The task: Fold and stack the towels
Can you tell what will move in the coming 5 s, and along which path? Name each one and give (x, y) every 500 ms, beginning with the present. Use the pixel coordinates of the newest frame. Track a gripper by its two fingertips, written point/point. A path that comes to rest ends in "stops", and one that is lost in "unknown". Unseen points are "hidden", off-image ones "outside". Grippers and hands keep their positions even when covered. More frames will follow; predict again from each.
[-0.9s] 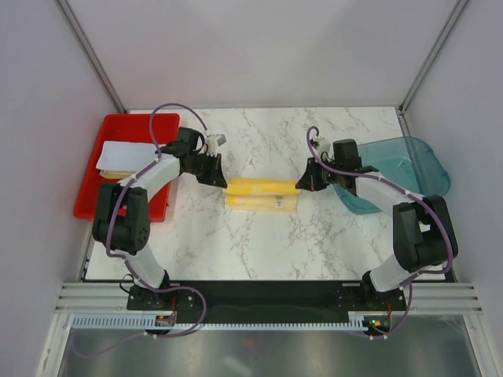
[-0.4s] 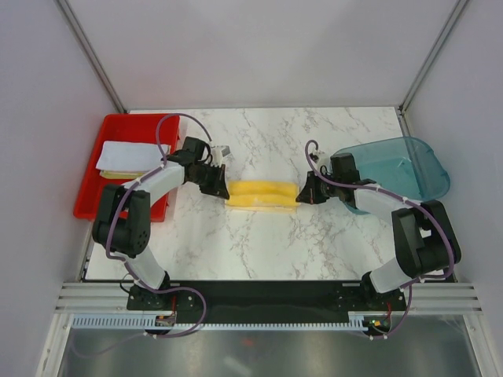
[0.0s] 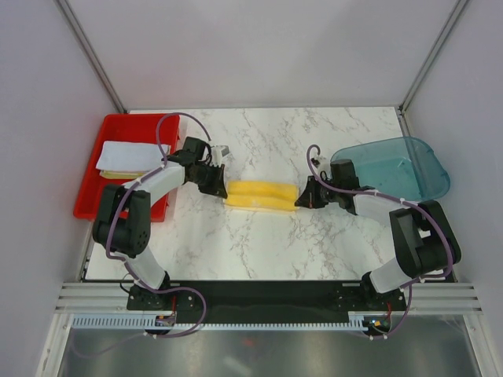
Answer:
yellow towel: (262, 196) (259, 199) (258, 201) (258, 201) (258, 201) (258, 201) (258, 201) (258, 201) (261, 200) (248, 186) (209, 165)
robot's left gripper: (226, 196)/(226, 196) (223, 193)/(223, 193) (210, 191)/(220, 192) (231, 192)/(239, 192) (226, 193)/(234, 193) (230, 209)/(239, 209) (217, 186)/(229, 184) (223, 200)/(234, 197) (233, 198)/(233, 198) (220, 177)/(220, 177) (178, 148)/(178, 148)
robot's right gripper: (296, 203)/(296, 203) (293, 213)/(293, 213) (295, 203)/(300, 203) (285, 197)/(288, 197) (288, 196)/(291, 196) (285, 218)/(288, 218) (289, 208)/(294, 207) (289, 191)/(302, 188) (291, 191)/(304, 187) (294, 193)/(308, 188) (294, 191)/(308, 186)

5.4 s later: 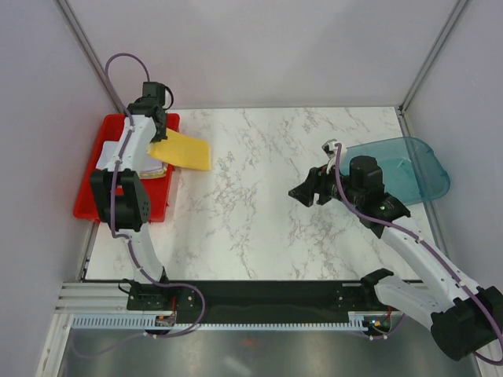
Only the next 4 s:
yellow towel: (179, 150) (156, 150) (149, 146) (137, 150) (133, 152) stops
robot's left gripper: (152, 141)/(152, 141) (120, 146)/(120, 146) (115, 140)/(115, 140) (107, 145)/(107, 145) (91, 150)/(108, 150) (121, 144)/(140, 144) (176, 129)/(202, 131) (214, 163)/(234, 176) (215, 167)/(233, 181)
robot's right gripper: (289, 192)/(302, 186) (284, 199)/(296, 190) (285, 199)/(298, 190) (286, 200)/(299, 191) (285, 201)/(299, 193) (286, 199)/(300, 191) (296, 190)/(319, 187) (310, 165)/(335, 164) (322, 165)/(349, 162)

